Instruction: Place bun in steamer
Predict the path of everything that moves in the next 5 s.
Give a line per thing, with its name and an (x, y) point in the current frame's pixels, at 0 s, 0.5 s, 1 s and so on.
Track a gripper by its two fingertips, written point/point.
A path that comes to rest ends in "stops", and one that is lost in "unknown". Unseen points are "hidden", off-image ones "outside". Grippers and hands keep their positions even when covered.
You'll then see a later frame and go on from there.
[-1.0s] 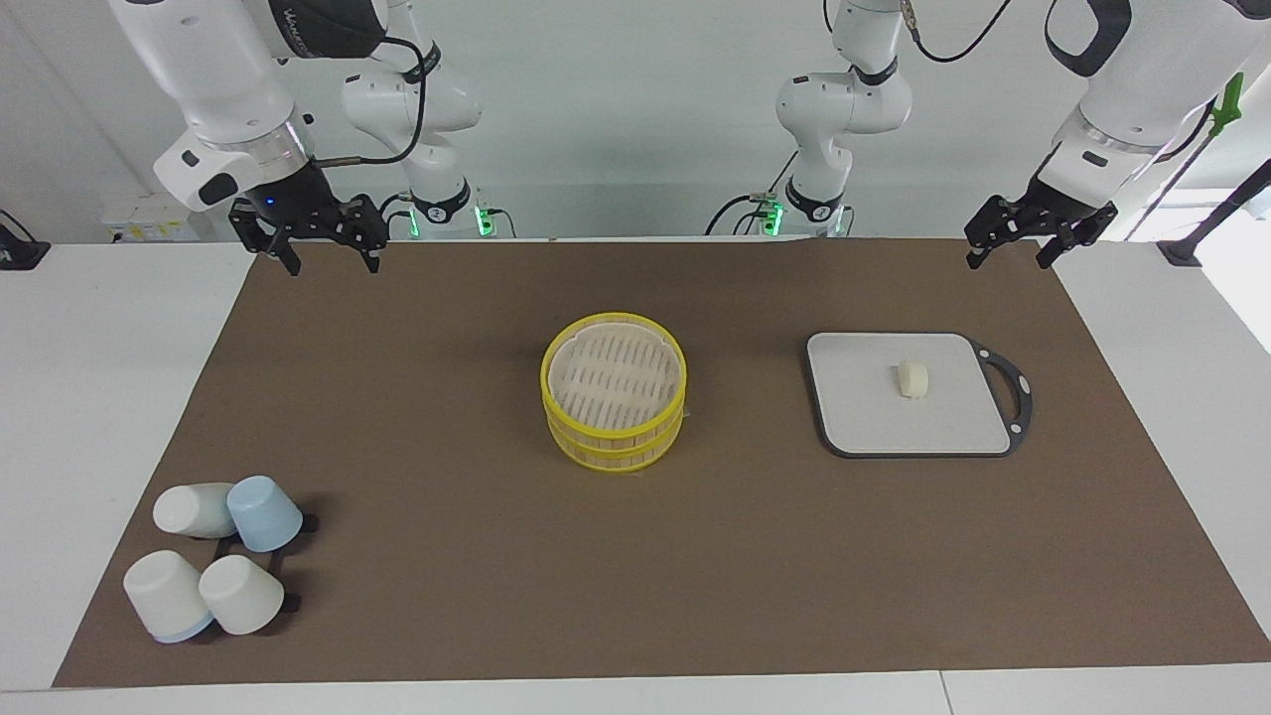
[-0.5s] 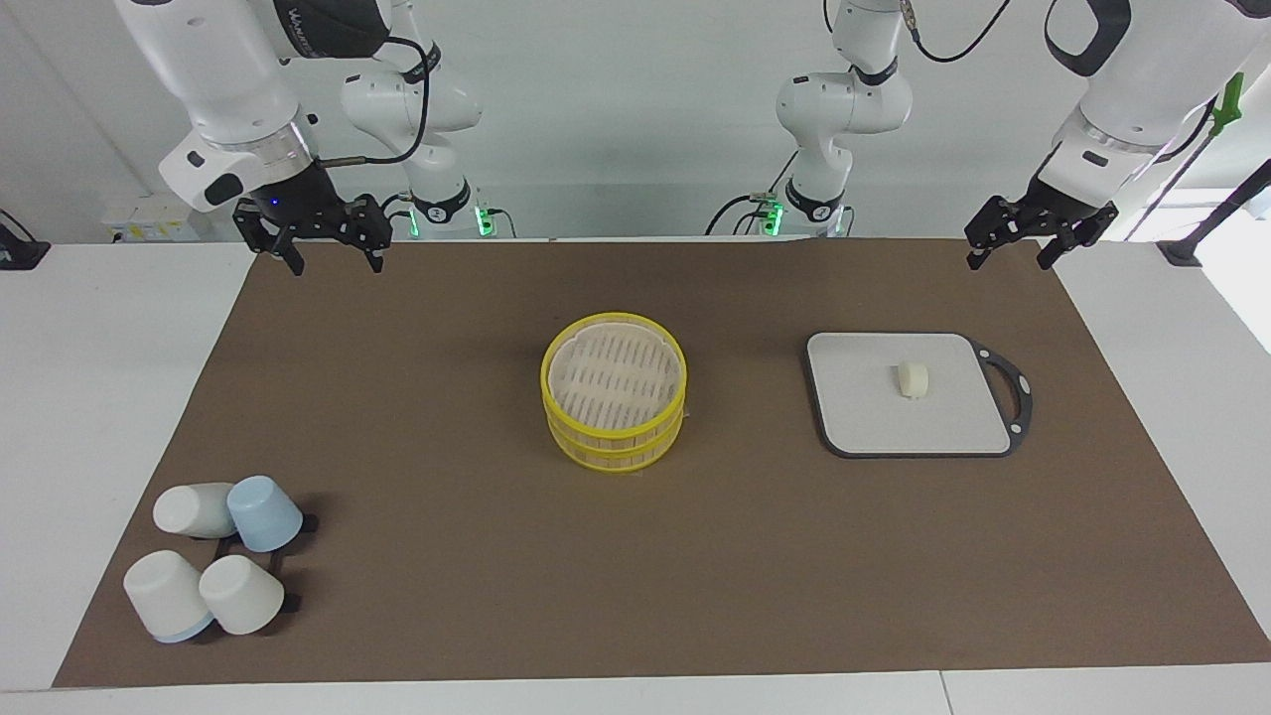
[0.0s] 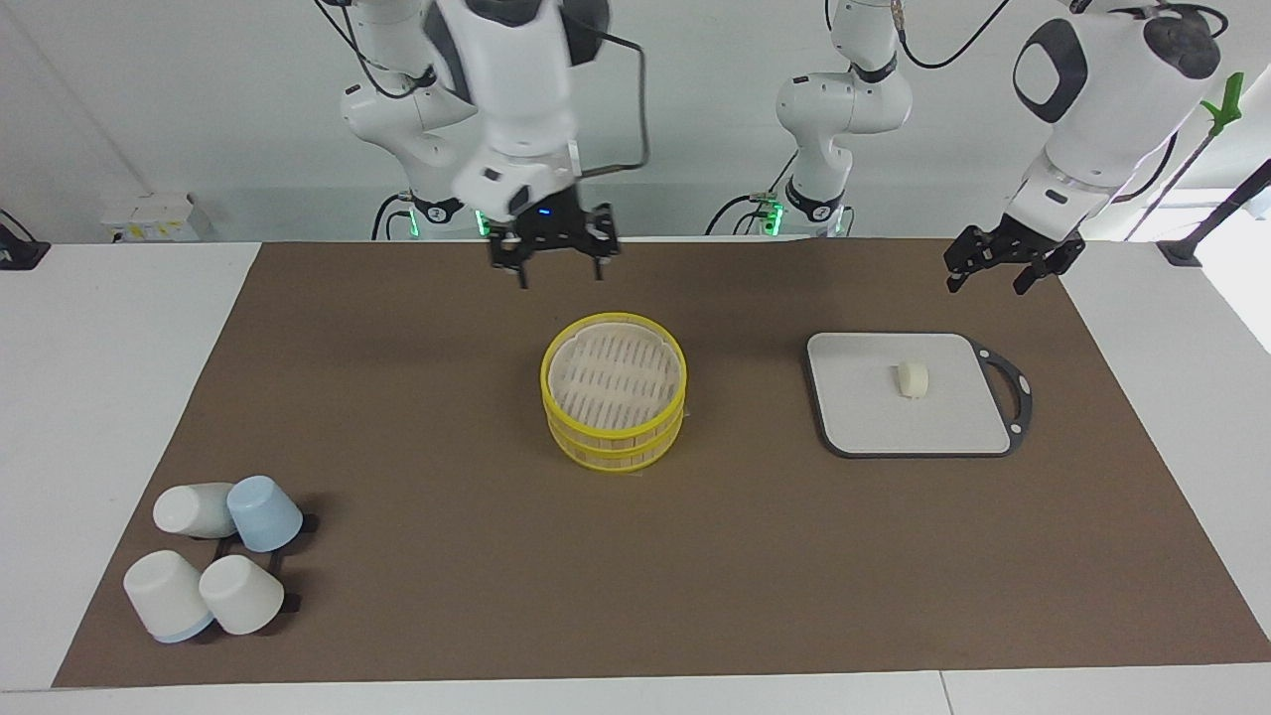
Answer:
yellow-rimmed steamer lid: (614, 375) (614, 375) (610, 375) (445, 340) (295, 318) (206, 319) (279, 319) (464, 327) (581, 349) (612, 364) (619, 384)
small white bun: (912, 377) (912, 377) (912, 377) (912, 377) (857, 377) (656, 391) (626, 401) (622, 399) hidden hidden hidden
robot's left gripper: (957, 288)/(1018, 288) (889, 350)/(940, 354) (884, 368)/(931, 372) (900, 376)/(919, 377) (801, 375)/(821, 370) (620, 387)/(639, 383) (607, 401)/(637, 394) (730, 347)/(782, 330) (938, 272)/(997, 265) (965, 263)/(1026, 261) (971, 245)/(1034, 244)
robot's right gripper: (524, 286)/(592, 279) (660, 386)/(716, 382) (661, 374)/(685, 373) (567, 345)/(573, 345) (322, 288)/(329, 287) (300, 297)/(306, 295) (317, 300)/(324, 298) (554, 313)/(560, 312) (652, 341)/(657, 341) (680, 369)/(686, 369) (688, 385)/(693, 384)

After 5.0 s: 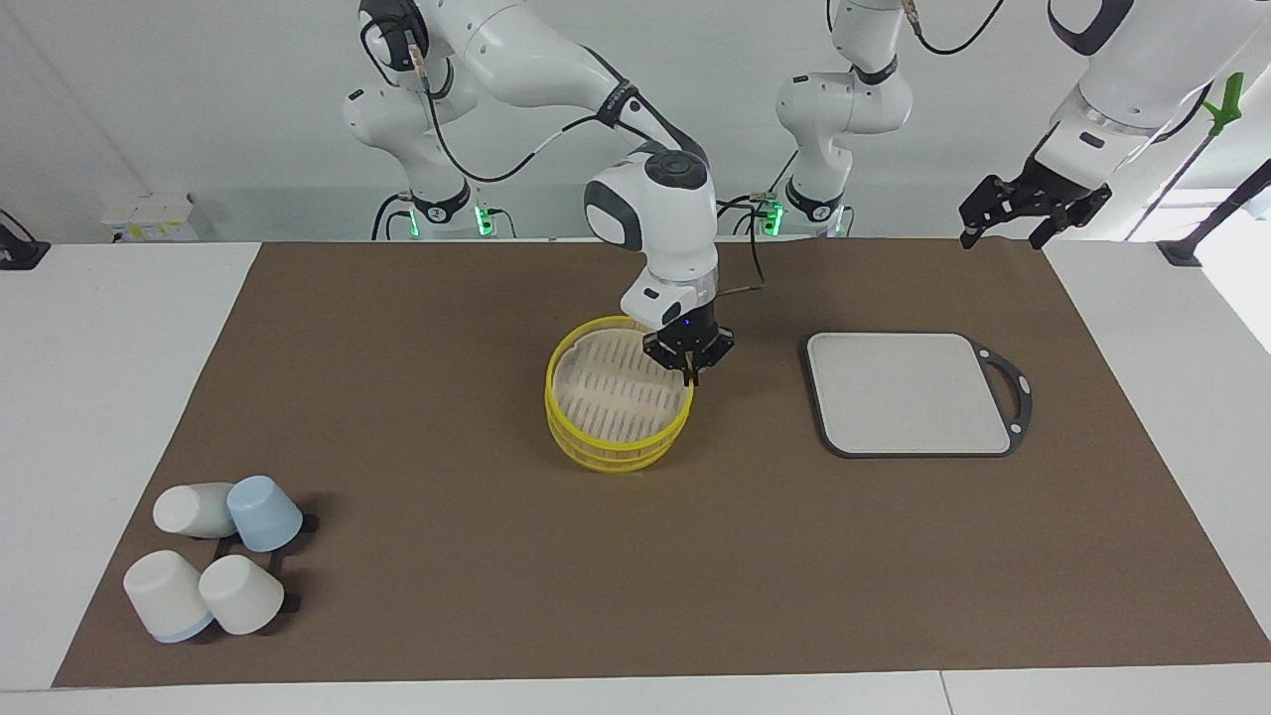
robot's right gripper: (688, 385)/(693, 384) (683, 377)/(688, 377) (679, 372)/(684, 372) (681, 374)/(687, 375) (674, 372)/(708, 372) (585, 336)/(649, 341) (271, 256)/(345, 252) (245, 241)/(319, 241) (217, 253)/(289, 257) (221, 264)/(296, 265) (230, 268)/(305, 269)

